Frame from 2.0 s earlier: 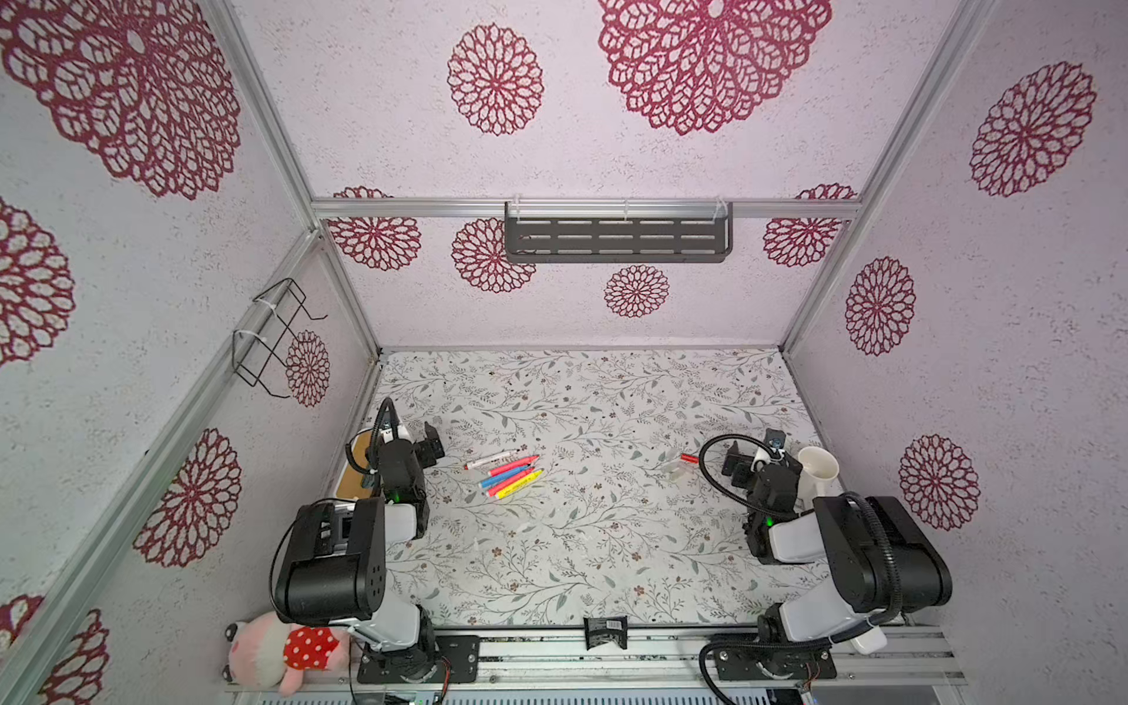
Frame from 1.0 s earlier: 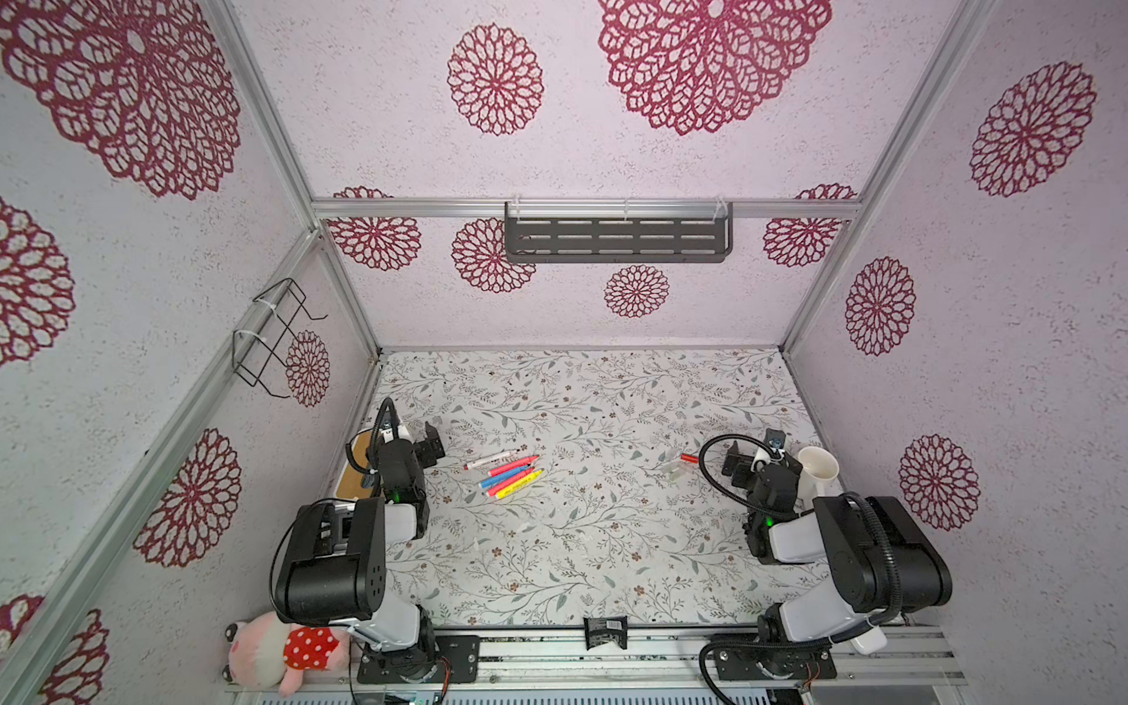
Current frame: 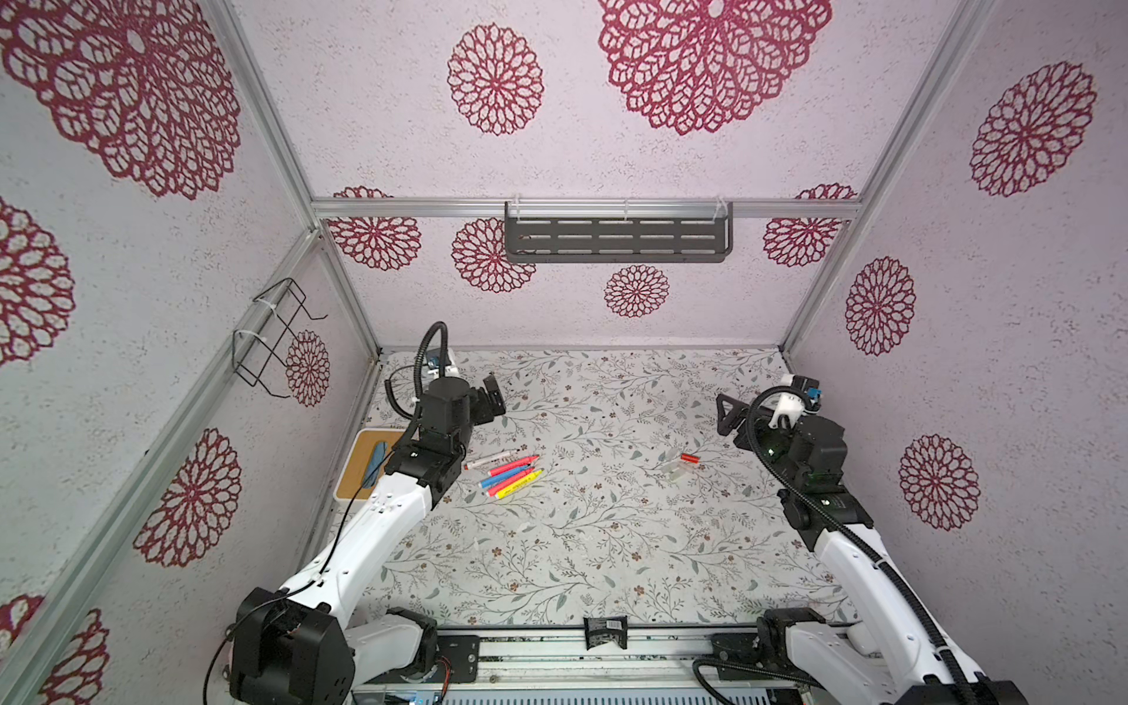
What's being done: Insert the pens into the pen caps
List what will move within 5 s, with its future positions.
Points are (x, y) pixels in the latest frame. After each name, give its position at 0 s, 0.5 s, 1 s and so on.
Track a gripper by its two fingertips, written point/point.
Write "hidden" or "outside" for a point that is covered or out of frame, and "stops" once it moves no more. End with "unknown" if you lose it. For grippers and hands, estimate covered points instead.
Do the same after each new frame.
yellow highlighter pen: (518, 485) (518, 485) (518, 485) (518, 485) (518, 485) (519, 487) (523, 490) (529, 494) (549, 489) (582, 478) (596, 479)
robot's left gripper: (446, 391)/(492, 379) (480, 458)/(519, 449) (501, 482)/(528, 479) (512, 471)/(532, 472) (513, 479)/(531, 481) (511, 483)/(528, 485) (514, 489)/(529, 492) (524, 496)/(530, 497) (551, 488)/(557, 490) (584, 480)/(589, 482) (595, 481)/(600, 483)
robot's right gripper: (719, 398)/(757, 409) (640, 441)/(671, 442) (639, 468)/(669, 466) (638, 472)/(667, 468) (635, 469)/(664, 466) (635, 468)/(664, 464) (638, 465)/(667, 462) (644, 462)/(673, 459) (636, 471)/(667, 466) (607, 474)/(626, 473) (594, 462)/(609, 461)

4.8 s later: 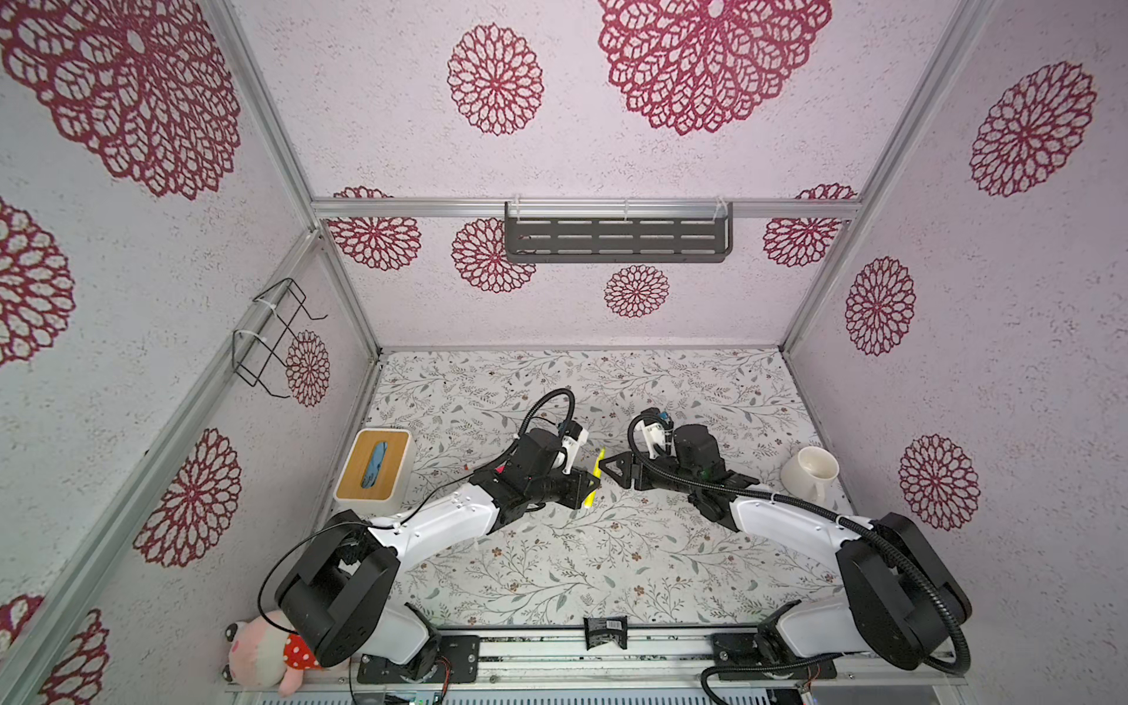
yellow highlighter pen: (594, 479) (598, 478) (601, 476) (601, 475) (601, 473) (597, 475) (590, 479) (583, 483) (577, 487) (573, 489) (568, 490)
robot's left gripper: (593, 482)/(599, 484) (598, 480)/(603, 482) (595, 480)/(607, 484) (599, 483)/(604, 485) (598, 483)/(605, 486) (599, 482)/(605, 484) (585, 480)/(591, 482) (581, 486)/(587, 489) (574, 500)/(580, 503) stops
robot's right gripper: (599, 465)/(615, 464) (591, 464)/(599, 464) (592, 463)/(595, 463) (591, 460)/(595, 460) (593, 462)/(596, 462) (592, 459)/(594, 460) (623, 445)/(643, 451) (676, 466)/(693, 475) (679, 466)/(693, 472) (675, 466)/(689, 472) (674, 472)/(684, 476)

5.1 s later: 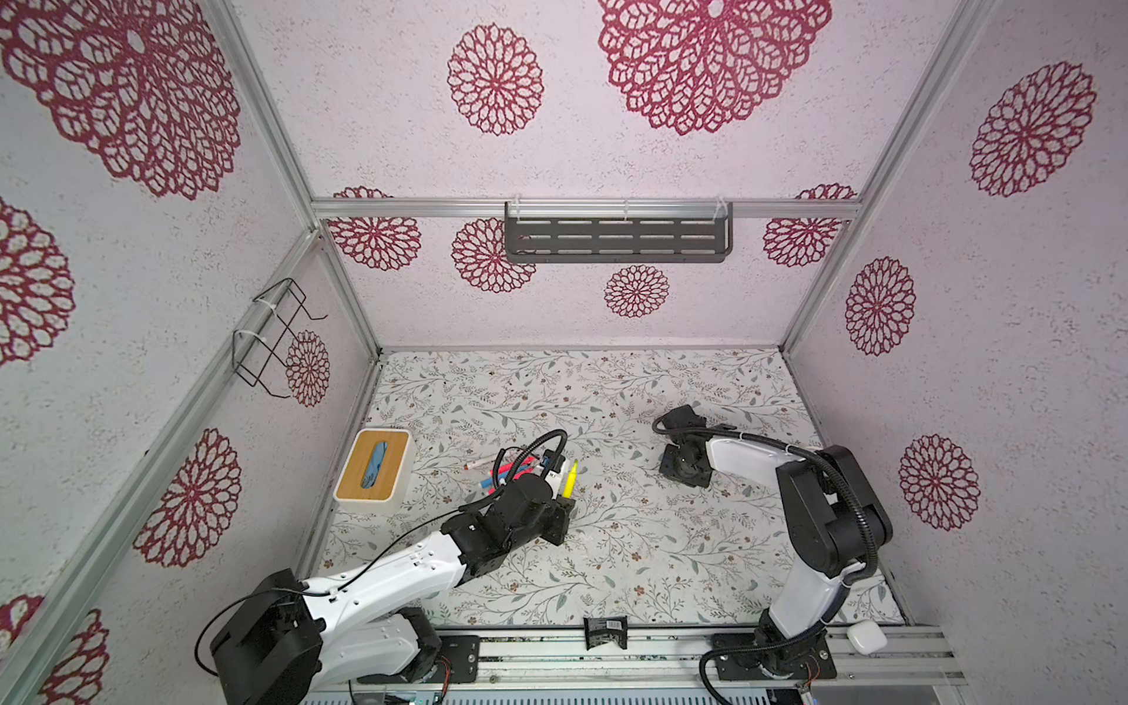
yellow highlighter pen: (567, 490) (567, 490) (566, 490) (574, 486) (584, 482) (597, 479) (608, 478) (609, 477) (610, 476) (610, 470) (608, 459)
robot's left gripper: (566, 501)/(573, 504) (566, 501)/(572, 504) (565, 501)/(572, 504) (564, 501)/(570, 504) (577, 492)/(583, 495) (605, 492)/(611, 495) (612, 491)/(617, 494) (613, 486)/(619, 489) (614, 487)/(620, 490) (617, 484)/(623, 487) (614, 471)/(620, 474)
robot's right gripper: (675, 473)/(684, 476) (676, 488)/(686, 491) (674, 485)/(685, 488) (674, 488)/(680, 489) (646, 440)/(651, 441) (628, 425)/(631, 425) (615, 427)/(617, 427) (613, 432)/(615, 432) (613, 440)/(615, 439) (613, 440)/(615, 438) (615, 458)/(625, 446)

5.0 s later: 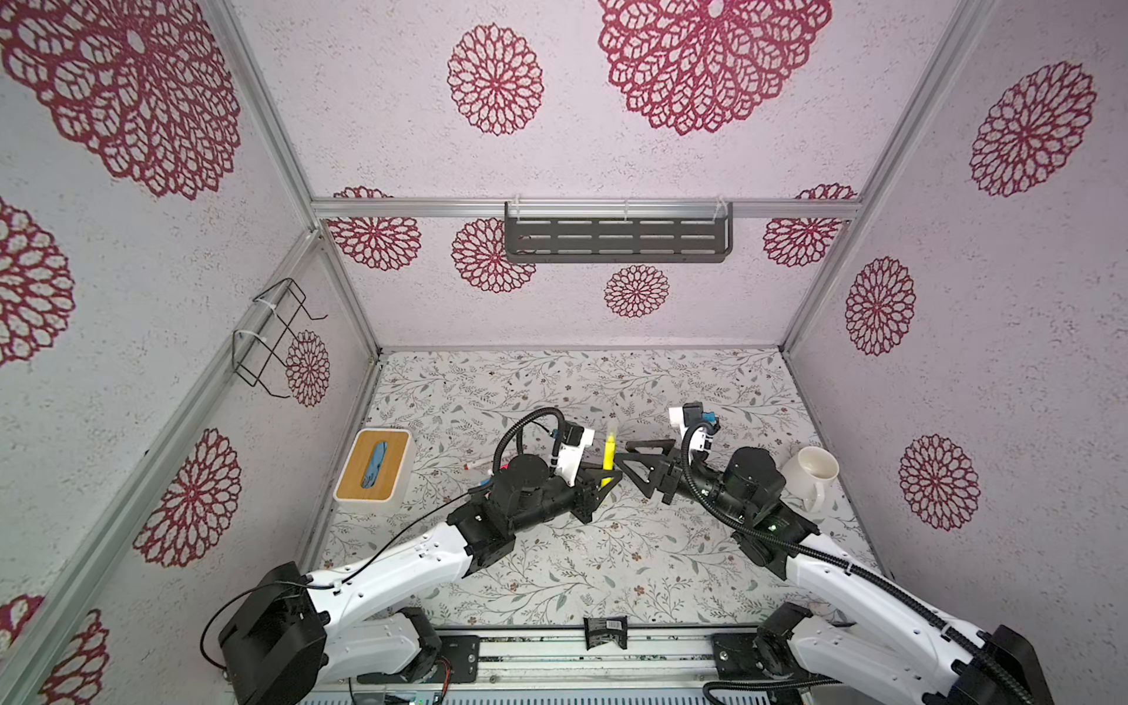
yellow highlighter pen: (608, 458) (608, 460) (608, 462) (609, 464) (601, 471) (592, 483) (587, 492) (593, 469) (594, 460) (595, 458) (603, 454)
clear pen cap: (612, 427) (612, 428) (612, 432) (611, 434) (605, 441) (598, 453) (594, 461) (597, 437) (598, 430) (599, 428) (606, 425)
robot's left gripper: (614, 470)/(620, 474) (614, 471)/(619, 475) (614, 473)/(620, 476) (614, 473)/(620, 477) (606, 482)/(612, 486) (597, 490)/(601, 493) (592, 498)/(595, 501) (599, 469)/(604, 473) stops
robot's right gripper: (615, 456)/(626, 445) (603, 423)/(615, 415) (597, 427)/(606, 421) (600, 426)/(603, 424) (595, 439)/(599, 436) (584, 450)/(589, 448) (583, 457)/(587, 455) (597, 451)/(615, 436) (589, 465)/(602, 456) (592, 456)/(604, 449) (589, 456)/(594, 453)

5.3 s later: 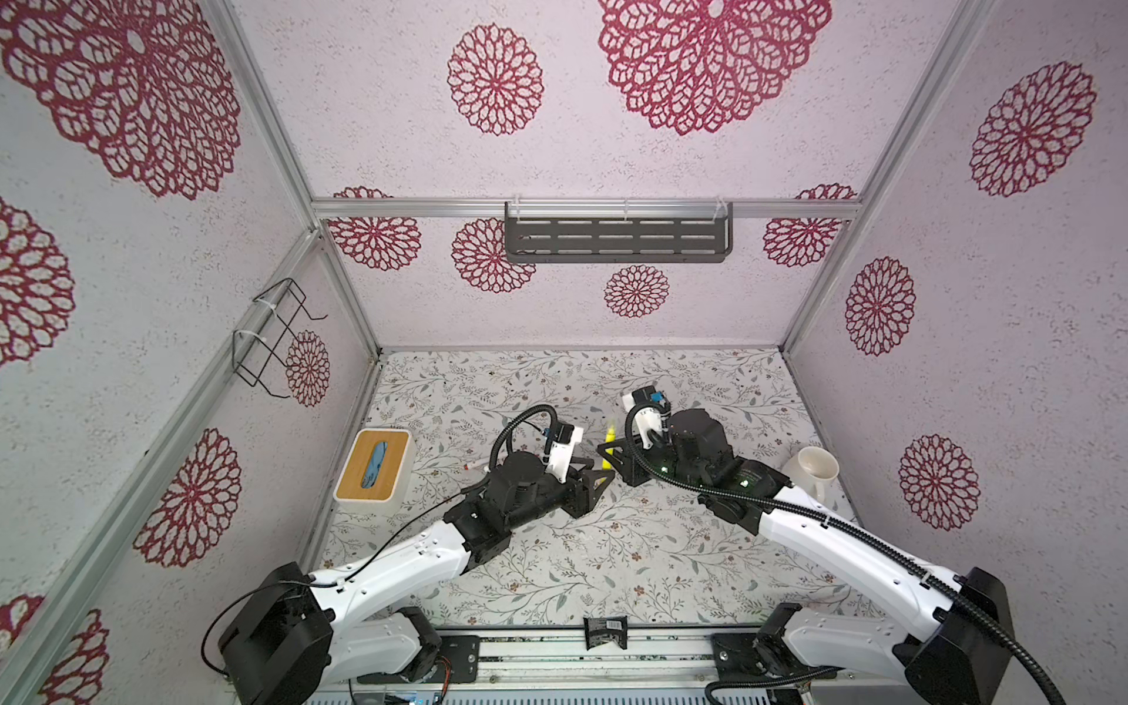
yellow highlighter pen: (608, 451) (646, 433) (653, 420) (654, 406) (658, 403) (661, 402) hidden hidden (661, 402) stops
clear pen cap: (612, 423) hidden hidden hidden hidden hidden hidden hidden (657, 379) stops
robot's left gripper: (594, 463)/(613, 474) (562, 460)/(585, 469) (554, 460)/(578, 468) (550, 463)/(574, 471) (547, 461)/(571, 468) (544, 464)/(568, 471) (516, 456)/(543, 456) (499, 460)/(524, 458) (499, 473)/(520, 473) (500, 476)/(518, 476) (505, 483)/(523, 483)
robot's right gripper: (601, 448)/(606, 446) (647, 417)/(653, 417) (646, 405)/(651, 405) (653, 398)/(659, 397) (660, 391)/(666, 391) (657, 386)/(674, 386) (645, 380)/(666, 380) (640, 418)/(664, 414) (643, 452)/(665, 449) (644, 453)/(664, 450) (647, 465)/(667, 463)

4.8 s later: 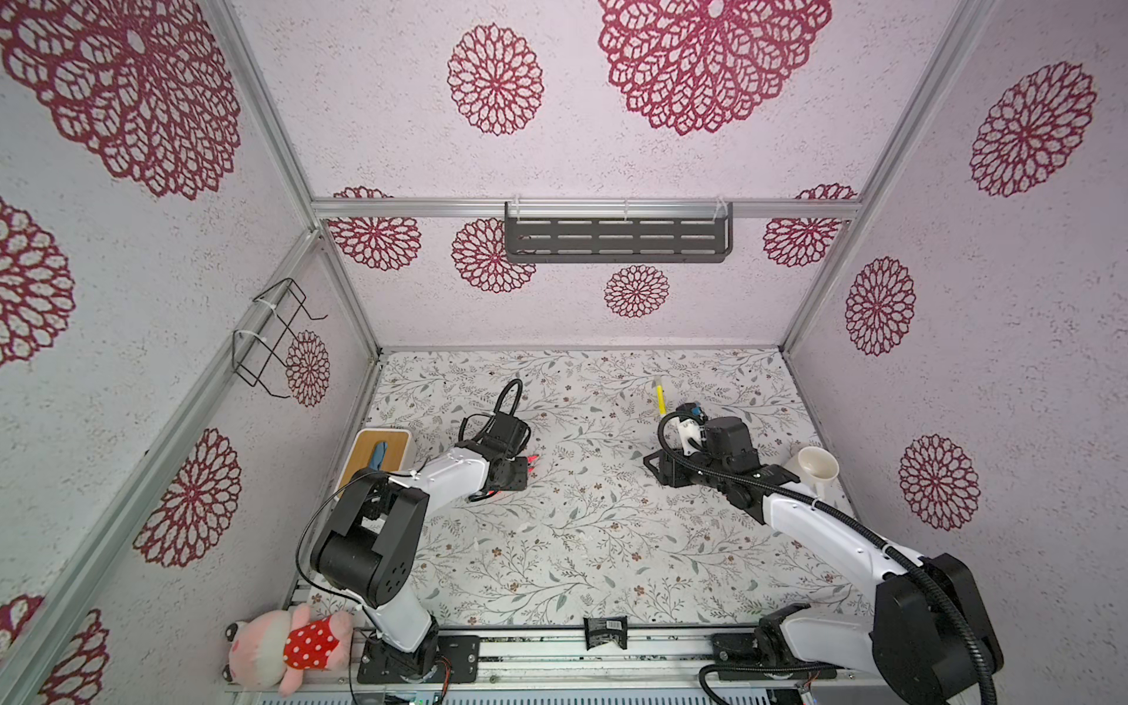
pink highlighter pen: (511, 481) (520, 489) (529, 493) hidden (559, 488) (578, 484) (590, 483) stops
robot's left gripper: (501, 478)/(519, 478) (512, 490)/(529, 491) (520, 495)/(537, 497) (527, 500)/(531, 500) (548, 506)/(552, 506) (577, 495)/(582, 496) (587, 493)/(591, 495) stops
robot's right gripper: (645, 460)/(665, 458) (650, 467)/(670, 465) (653, 466)/(673, 464) (656, 464)/(675, 463) (640, 480)/(656, 479) (604, 480)/(616, 477) (590, 475)/(600, 472) (587, 470)/(591, 469) stops

